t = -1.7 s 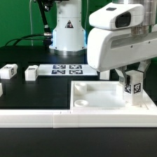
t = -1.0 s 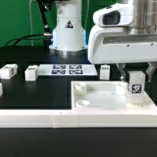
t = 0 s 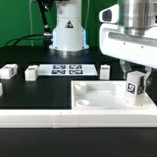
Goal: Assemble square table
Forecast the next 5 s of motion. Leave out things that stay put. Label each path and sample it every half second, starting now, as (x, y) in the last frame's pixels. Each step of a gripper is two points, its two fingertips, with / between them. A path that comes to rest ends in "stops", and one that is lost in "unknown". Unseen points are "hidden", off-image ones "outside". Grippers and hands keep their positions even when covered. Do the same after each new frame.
gripper: (132, 80)/(143, 84) (124, 79)/(153, 84) (122, 81)/(153, 80) (124, 83)/(153, 80) (125, 85)/(148, 80) (129, 84)/(142, 81) (130, 83)/(143, 82) (130, 82)/(144, 84) (131, 81)/(142, 85) (128, 80)/(147, 86) (125, 82)/(156, 85)

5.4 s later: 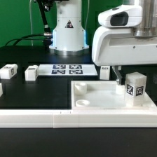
gripper: (125, 84)/(155, 82) (124, 85)/(150, 82) (131, 85)/(144, 82) (131, 84)/(144, 83) (129, 83)/(142, 85) (130, 82)/(140, 86) (126, 81)/(144, 88) (123, 82)/(154, 86) (123, 85)/(154, 84) (123, 87)/(148, 83) (125, 87)/(144, 83)

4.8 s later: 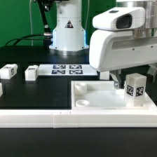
gripper: (123, 88)/(147, 82) (129, 86)/(140, 84) (129, 85)/(143, 85) (129, 84)/(142, 86) (130, 84)/(140, 87) (126, 82)/(148, 89) (124, 83)/(155, 86) (122, 86)/(152, 84) (123, 88)/(148, 83) (128, 87)/(142, 84) (129, 86)/(141, 84)

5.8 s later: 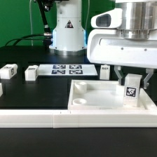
white table leg: (132, 91) (125, 91) stops
white square tabletop: (106, 97) (102, 95) (102, 97) stops
gripper: (127, 85)/(140, 87) (120, 85)/(133, 87) (118, 78)/(149, 82) (113, 71)/(145, 72) (106, 68)/(138, 69) (106, 67)/(136, 68) (101, 63)/(126, 62) (99, 62)/(123, 62) (98, 62)/(120, 61) (96, 61)/(118, 61) (95, 61)/(116, 61)

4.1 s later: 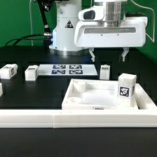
gripper: (97, 62)/(119, 61) (96, 61)/(118, 61) (95, 60)/(116, 60) (95, 61)/(116, 61) (93, 61)/(113, 62) (92, 64)/(113, 65) (92, 65)/(113, 65) (95, 66)/(115, 66) (95, 68)/(116, 68) (94, 69)/(114, 69) (96, 71)/(112, 71)

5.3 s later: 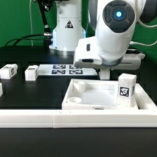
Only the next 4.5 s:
white table leg: (104, 72) (104, 67) (102, 57) (103, 59) (100, 54) (96, 51) (88, 52) (79, 54) (67, 57) (69, 59)
gripper: (100, 71)/(108, 71) (100, 71)/(108, 71) (96, 56)/(106, 56) (97, 58)/(107, 58) (94, 49)/(104, 48) (90, 52)/(101, 52) (80, 50)/(92, 50) (74, 53)/(86, 53) (61, 56)/(74, 56) (62, 57)/(76, 58)

